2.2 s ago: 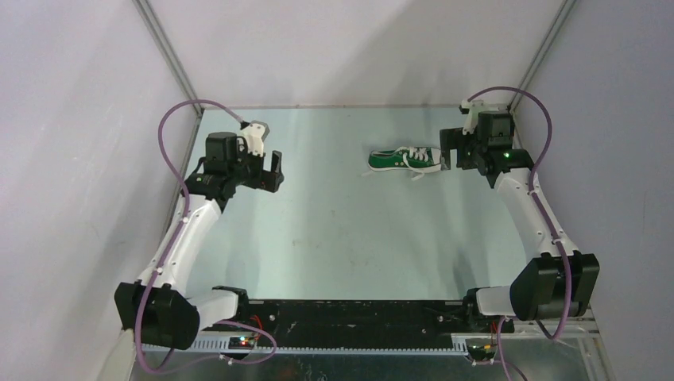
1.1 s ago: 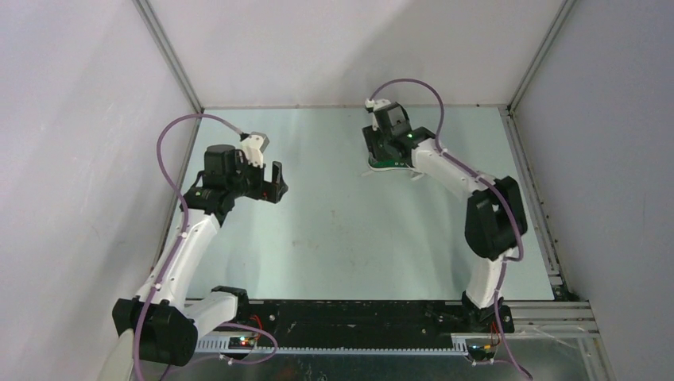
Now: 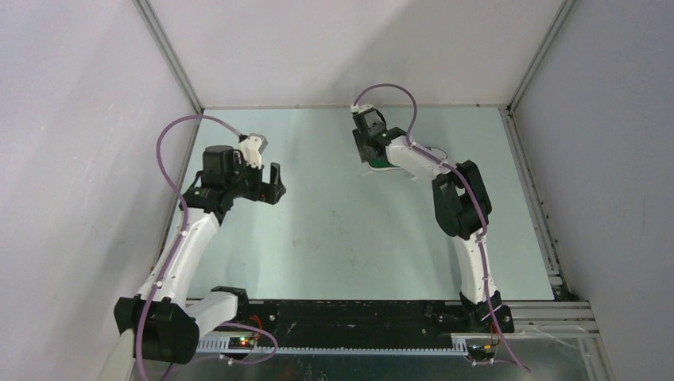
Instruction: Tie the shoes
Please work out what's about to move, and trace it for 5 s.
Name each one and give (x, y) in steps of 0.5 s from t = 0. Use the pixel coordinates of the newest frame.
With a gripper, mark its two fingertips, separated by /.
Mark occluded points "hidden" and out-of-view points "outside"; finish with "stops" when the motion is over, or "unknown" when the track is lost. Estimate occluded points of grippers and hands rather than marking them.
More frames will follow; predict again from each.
green sneaker with white laces: (405, 160) (404, 163) (395, 193) (396, 202) (397, 210) (397, 211) (396, 217) stops
robot's left gripper: (258, 181)/(283, 189) (262, 182)/(286, 190) (295, 193)/(311, 205) (335, 171)/(348, 180) (319, 169)/(334, 178) (301, 175)/(316, 188) (302, 180)/(316, 195) stops
robot's right gripper: (366, 156)/(374, 153) (377, 166)/(377, 166) (379, 209)/(379, 209) (394, 235)/(394, 223) (428, 185)/(440, 187) (418, 196)/(424, 199) (406, 197)/(413, 200) (409, 202)/(415, 204) (408, 198)/(408, 198) (411, 169)/(411, 169) (424, 190)/(435, 191)

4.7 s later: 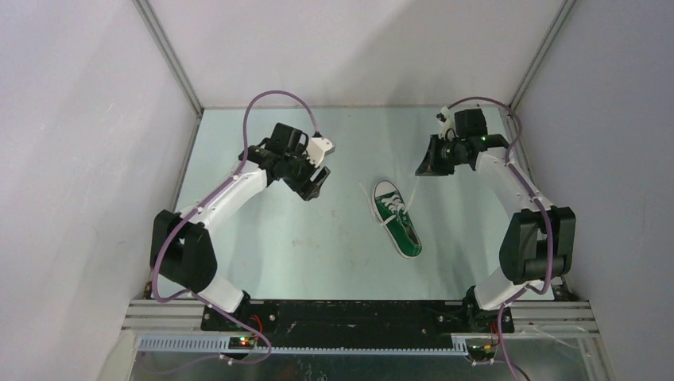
green sneaker with white laces: (396, 219) (396, 219) (395, 218) (394, 216) (393, 215) (391, 214) (390, 213) (389, 211) stops
robot's left gripper: (304, 180)/(318, 194) (304, 184)/(319, 197) (301, 186)/(317, 198) (293, 185)/(310, 194) (273, 174)/(293, 180) (272, 174)/(292, 179) (292, 177)/(310, 185) (339, 141)/(352, 155) (369, 147)/(374, 152) (371, 153)/(371, 153) (364, 168)/(364, 168)
robot's right gripper: (418, 173)/(418, 173) (415, 220)/(424, 215) (400, 234)/(406, 226) (378, 178)/(391, 168) (358, 183)/(367, 177) (359, 190)/(362, 187) (352, 164)/(352, 164) (354, 137)/(354, 137) (361, 137)/(361, 137) (379, 145)/(387, 145) (425, 196)/(435, 199)

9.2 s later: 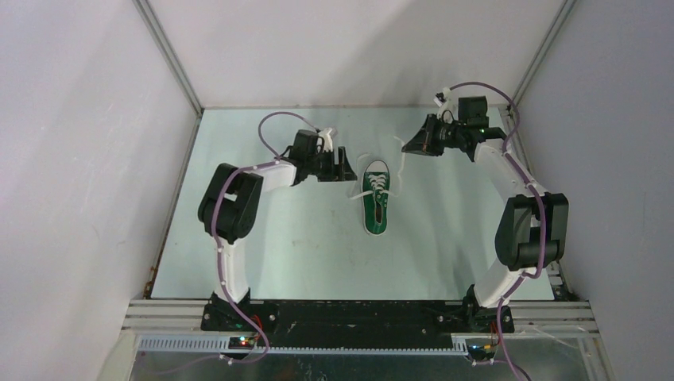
robot's left gripper: (342, 178)/(356, 178) (352, 182)/(358, 182) (346, 181)/(349, 182) (352, 182)/(352, 182) (374, 172)/(374, 172) (387, 175)/(387, 175) (388, 177)/(388, 177) (387, 181)/(387, 181) (382, 185)/(387, 187) (376, 186)/(380, 188) (373, 192)/(374, 194)
robot's right gripper: (403, 149)/(403, 149) (405, 154)/(405, 154) (407, 152)/(407, 152) (405, 151)/(405, 151) (395, 150)/(395, 150) (379, 148)/(379, 148) (380, 149)/(380, 149) (375, 160)/(375, 160) (376, 163)/(376, 163) (402, 170)/(405, 168) (395, 203)/(394, 194)

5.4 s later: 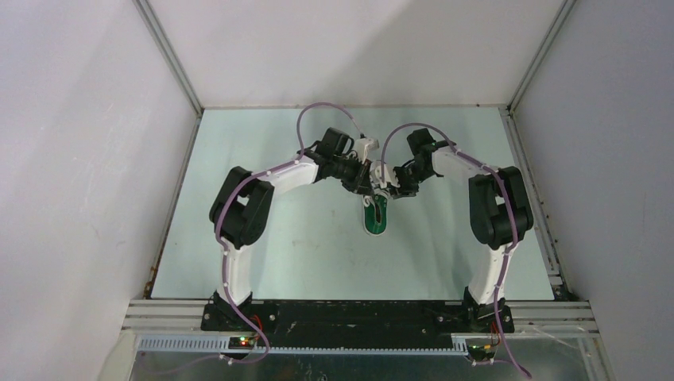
robot's left gripper: (372, 193)/(373, 193) (371, 191)/(371, 191) (376, 177)/(380, 180) (379, 176)/(385, 178) (377, 172)/(383, 175) (380, 168)/(383, 176) (382, 174)/(384, 180) (382, 183)/(383, 184) (380, 179)/(380, 179) (370, 185)/(370, 185) (368, 179)/(368, 179)
robot's right gripper: (394, 198)/(391, 189) (392, 190)/(392, 190) (391, 174)/(391, 174) (386, 172)/(386, 172) (386, 172)/(386, 172) (386, 171)/(386, 171) (386, 171)/(386, 171) (386, 171)/(386, 171) (383, 166)/(383, 166) (374, 180)/(374, 180) (365, 172)/(365, 172)

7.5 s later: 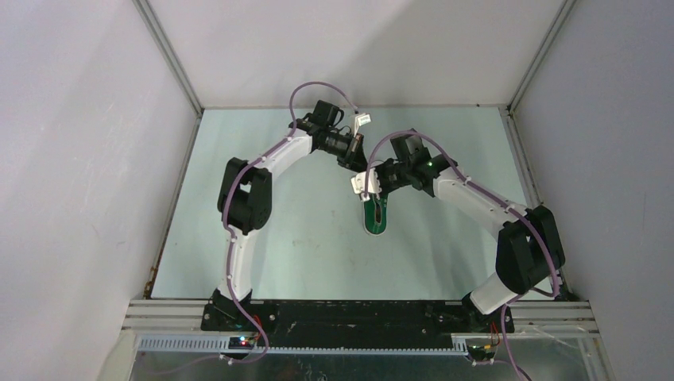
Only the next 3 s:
robot's left gripper: (371, 174)/(371, 174) (371, 175)/(371, 175) (371, 175)/(371, 175) (369, 175)/(369, 175) (366, 177)/(366, 177) (364, 184)/(364, 184) (367, 190)/(367, 190)
robot's right gripper: (368, 180)/(368, 180) (370, 188)/(370, 188) (378, 193)/(375, 182) (388, 182)/(390, 170) (379, 166)/(380, 164) (374, 178)/(375, 178) (369, 187)/(373, 186)

